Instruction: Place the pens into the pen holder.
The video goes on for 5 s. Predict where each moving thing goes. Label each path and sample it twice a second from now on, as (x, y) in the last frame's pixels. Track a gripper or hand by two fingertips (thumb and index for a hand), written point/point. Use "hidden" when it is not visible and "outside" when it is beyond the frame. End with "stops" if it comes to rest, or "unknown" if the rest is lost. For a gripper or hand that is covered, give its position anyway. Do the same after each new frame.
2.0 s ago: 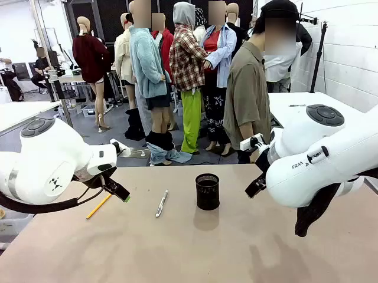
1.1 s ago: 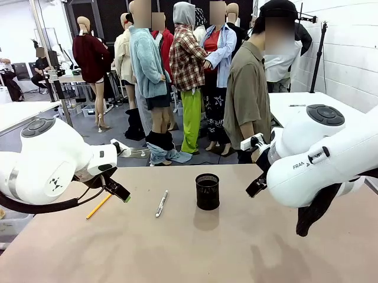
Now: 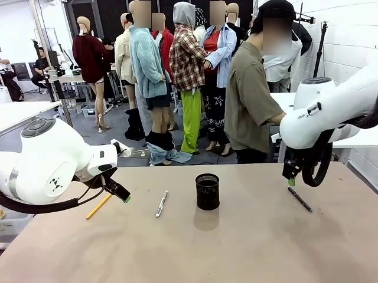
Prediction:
black pen with blue end: (300, 199) (300, 199) (300, 199) (300, 199) (297, 201) (272, 188) (236, 170) (211, 162) (204, 167) (203, 174) (204, 180)
hand on the left: (307, 112)/(313, 112) (307, 108)/(313, 109) (302, 108)/(307, 110) (288, 101)/(290, 103) (293, 101)/(297, 101) (295, 102)/(298, 104) (294, 101)/(298, 104) (295, 101)/(298, 104) (297, 101)/(300, 104) (299, 101)/(302, 104) (296, 103)/(298, 106)
hand on the right: outside outside outside (285, 99)/(289, 100) (289, 100)/(294, 100) outside outside outside (298, 96)/(302, 98) (298, 98)/(302, 100) (295, 101)/(299, 103)
robot's right gripper: (310, 174)/(291, 184) (308, 187)/(289, 196) (308, 194)/(291, 202) (303, 199)/(295, 203) (298, 202)/(296, 203) (272, 188)/(271, 189) (237, 172)/(237, 173) (208, 162)/(209, 164) (202, 168)/(203, 169) (201, 171)/(201, 172) (205, 173)/(204, 178)

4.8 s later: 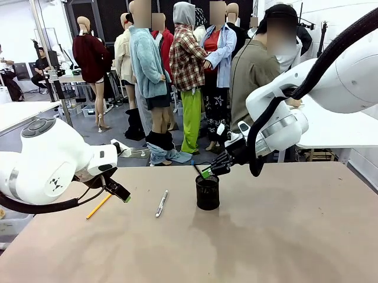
black pen with blue end: (204, 178) (205, 184) (205, 190) stops
short orange pencil: hidden hidden hidden hidden (260, 127) (251, 138) (233, 144) (226, 144) (230, 143) (227, 144) (234, 143)
dark pen with pink end: hidden hidden hidden hidden (260, 127) (251, 138) (233, 145) (227, 144) (229, 143) (227, 145) (233, 143)
hand on the left: (299, 102)/(302, 105) (291, 105)/(293, 108) (282, 107)/(285, 111) (240, 137)/(239, 141) (203, 160)/(200, 164) (200, 162)/(198, 167) (188, 172)/(186, 177) (178, 176)/(176, 182) (174, 178)/(171, 184) (176, 178)/(174, 184) (180, 177)/(178, 183)
hand on the right: (298, 100)/(302, 102) (291, 102)/(295, 104) (283, 104)/(287, 106) (274, 112)/(274, 116) (264, 126)/(260, 131) (245, 138)/(247, 143) (225, 145)/(229, 149) (219, 144)/(223, 148) (222, 144)/(226, 147) (220, 146)/(223, 149) (226, 144)/(230, 148)
robot's left gripper: (127, 200)/(110, 188) (127, 200)/(110, 188) (127, 200)/(110, 188) (127, 199)/(110, 188) (127, 199)/(110, 188) (111, 195)/(93, 189) (109, 197)/(93, 192) (113, 198)/(97, 193) (113, 202)/(100, 198) (109, 202)/(103, 200) (105, 204)/(104, 203)
robot's right gripper: (203, 173)/(202, 175) (218, 163)/(216, 171) (269, 148)/(263, 155) (311, 159)/(299, 165) (321, 169)/(307, 173) stops

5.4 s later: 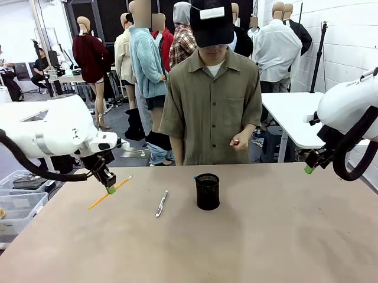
long yellow pencil: (110, 192) (110, 185) (110, 177) (110, 170) (132, 158) (154, 146) (175, 134) (201, 142) (207, 153) (209, 160) (210, 168)
short orange pencil: (239, 141) (228, 148) (217, 155) (207, 162) (207, 171) (206, 180) (206, 190) stops
dark pen with pink end: (238, 142) (228, 151) (218, 159) (209, 167) (208, 176) (208, 184) (208, 193) stops
hand on the left: (183, 176)/(181, 182) (183, 175)/(181, 181) (183, 175)/(181, 181) (184, 174)/(181, 180) (182, 175)/(180, 180) (181, 175)/(179, 181) (180, 176)/(178, 182) (173, 177)/(171, 183) (174, 177)/(172, 183) (180, 176)/(178, 182) (182, 176)/(180, 182)
hand on the right: (231, 143)/(235, 147) (220, 148)/(224, 152) (208, 153)/(213, 157) (197, 159)/(203, 162) (216, 161)/(221, 165) (235, 164)/(239, 169) (255, 167)/(257, 173) (246, 169)/(249, 175) (246, 167)/(249, 173) (252, 168)/(255, 174) (253, 168)/(255, 174)
robot's left gripper: (111, 194)/(110, 193) (139, 171)/(139, 170) (158, 168)/(158, 167) (108, 173)/(108, 171) (83, 168)/(83, 167) (135, 143)/(135, 142) (176, 136)/(176, 135) (202, 144)/(202, 144) (208, 155)/(208, 154) (209, 161)/(209, 160) (210, 162)/(211, 158)

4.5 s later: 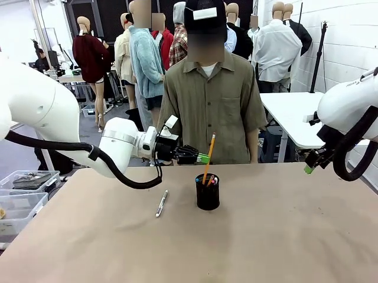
long yellow pencil: (209, 160) (210, 168) (212, 176) (214, 182) stops
robot's left gripper: (209, 161)/(209, 160) (210, 162)/(211, 158) (188, 156)/(188, 150) (153, 167)/(150, 160) (123, 200)/(116, 194) (142, 189)/(133, 183) (163, 197)/(149, 190) (169, 200)/(154, 194) (170, 204)/(154, 197) (166, 206)/(157, 202) (162, 204)/(160, 203)

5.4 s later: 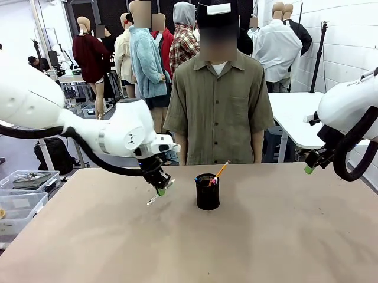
white and grey pen: (161, 192) (165, 168) (179, 146) (191, 148) (205, 150) (210, 161) (211, 175) (209, 186) stops
robot's left gripper: (162, 195)/(160, 194) (165, 172)/(163, 171) (180, 149)/(179, 148) (193, 151)/(193, 149) (206, 152)/(206, 151) (213, 166)/(213, 164) (211, 172)/(211, 170) (210, 172)/(207, 166) (188, 163)/(185, 157) (146, 182)/(141, 175) (126, 189)/(111, 180)

